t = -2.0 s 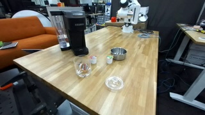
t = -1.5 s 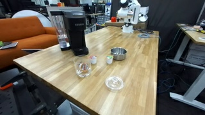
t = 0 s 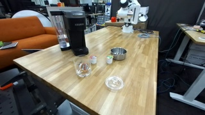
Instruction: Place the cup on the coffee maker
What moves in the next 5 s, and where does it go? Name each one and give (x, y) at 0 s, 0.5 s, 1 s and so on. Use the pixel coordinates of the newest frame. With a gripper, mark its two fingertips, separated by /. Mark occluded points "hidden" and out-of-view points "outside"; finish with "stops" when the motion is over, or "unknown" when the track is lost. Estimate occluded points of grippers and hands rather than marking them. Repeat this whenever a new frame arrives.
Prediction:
gripper: outside outside outside (69, 2)/(76, 4) (61, 6)/(73, 9) (61, 6)/(73, 9) (63, 9)/(75, 12) (69, 32)/(82, 34) (69, 34)/(82, 36) (69, 35)/(83, 36) (69, 43)/(82, 44)

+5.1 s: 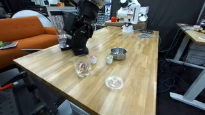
clear glass cup with logo: (83, 66) (83, 66) (83, 66) (83, 66) (83, 66) (83, 66) (83, 66) (82, 66) (79, 65) (80, 60) (82, 51)
gripper: (69, 45)/(82, 46) (78, 48)/(89, 48) (83, 50)/(93, 51) (84, 50)/(94, 51) (77, 51)/(88, 52) (75, 55)/(87, 56) (76, 59)/(87, 60) (81, 61)/(86, 62) (85, 63)/(86, 63) (87, 59)/(87, 60) (87, 50)/(88, 50)

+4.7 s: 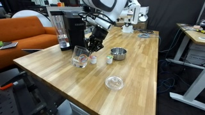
clear glass cup with logo: (80, 57) (83, 45) (84, 43) (85, 43) (83, 43) stops
gripper: (87, 56)/(88, 56) (90, 46)/(90, 46) (91, 44)/(92, 44) (92, 43)/(93, 43) (89, 42)/(89, 42) (87, 44)/(87, 44) (88, 43)/(89, 43) (88, 46)/(89, 46) (89, 45)/(89, 45) (89, 44)/(90, 45) (87, 43)/(89, 44)

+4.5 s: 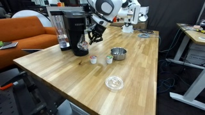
clear glass cup with logo: (84, 43) (82, 44) (81, 44) (80, 45) (79, 45) (78, 44) stops
black Keurig coffee maker: (71, 32) (70, 32) (70, 32) (69, 32) (69, 32) (67, 33) (65, 33) stops
gripper: (90, 44)/(90, 45) (87, 43)/(89, 44) (83, 43)/(88, 46) (79, 41)/(89, 46) (79, 41)/(89, 46) (78, 40)/(88, 43) (78, 38)/(87, 40) stops

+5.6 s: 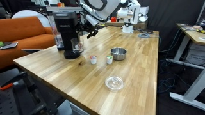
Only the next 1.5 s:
gripper: (76, 35)/(87, 38) (75, 33)/(87, 37) (69, 31)/(83, 36) (55, 28)/(76, 34)

